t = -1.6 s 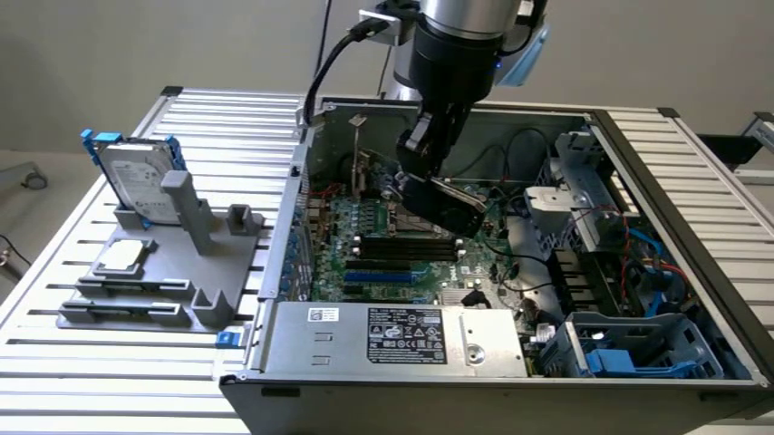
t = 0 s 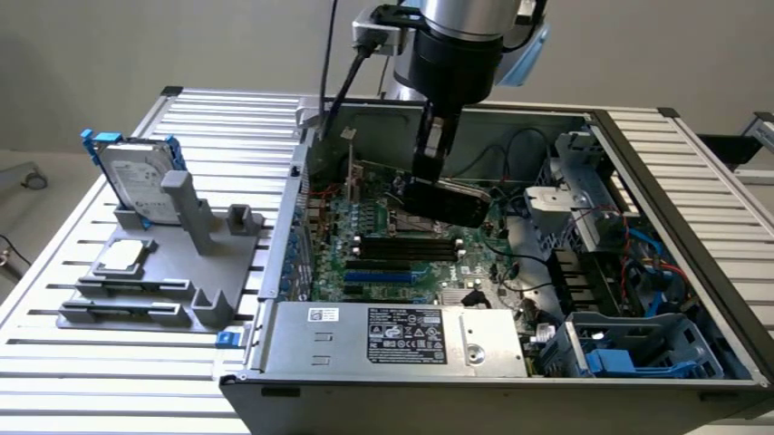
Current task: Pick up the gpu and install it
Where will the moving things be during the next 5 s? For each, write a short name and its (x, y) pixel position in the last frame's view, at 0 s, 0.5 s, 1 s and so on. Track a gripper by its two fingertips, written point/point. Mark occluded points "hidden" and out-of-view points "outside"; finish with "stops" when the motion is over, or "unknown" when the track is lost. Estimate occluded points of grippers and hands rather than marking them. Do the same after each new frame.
black graphics card: (421, 193) (423, 195) (424, 197) (423, 199) (417, 205) (406, 210) (394, 216) (391, 225) (388, 232) (384, 237) (383, 241)
gripper: (423, 182)/(421, 192) (426, 182)/(424, 192) (426, 184)/(426, 194) (426, 187)/(426, 197) (423, 193)/(424, 203) (406, 198)/(407, 209) (396, 204)/(397, 214) (395, 213)/(395, 224) (390, 222)/(391, 232) (388, 227)/(388, 238) (387, 230)/(387, 241)

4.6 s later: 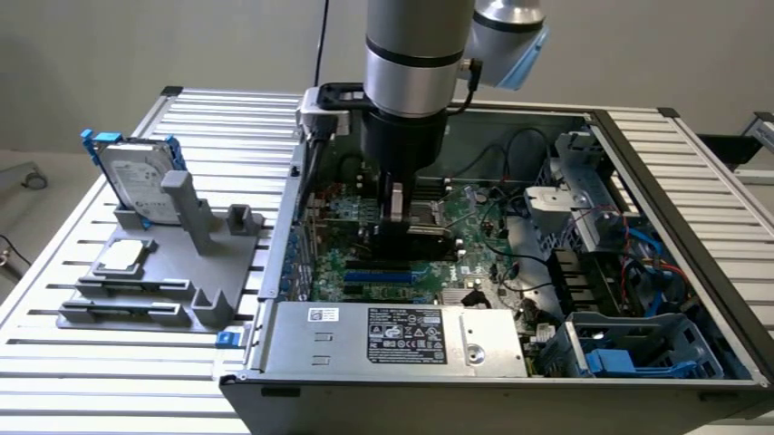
black graphics card: (383, 238) (382, 242) (381, 246) (379, 249) (378, 251) (377, 252) stops
gripper: (388, 228)/(388, 239) (387, 231)/(387, 241) (386, 236)/(386, 247) (385, 239)/(385, 250) (384, 240)/(384, 251) (384, 243)/(384, 253) (382, 244)/(382, 255) stops

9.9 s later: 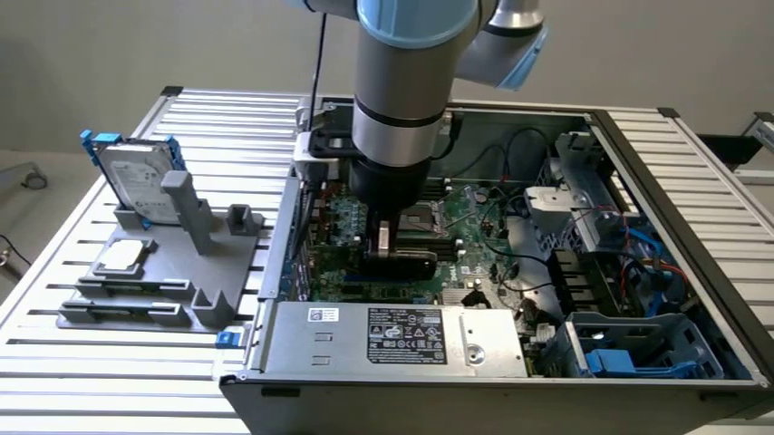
gripper: (374, 253)/(375, 264) (374, 254)/(374, 265) (374, 254)/(374, 265) (374, 245)/(374, 266) (374, 235)/(375, 263) (375, 225)/(375, 254) (375, 217)/(376, 245) (375, 218)/(376, 240) (375, 225)/(375, 234) stops

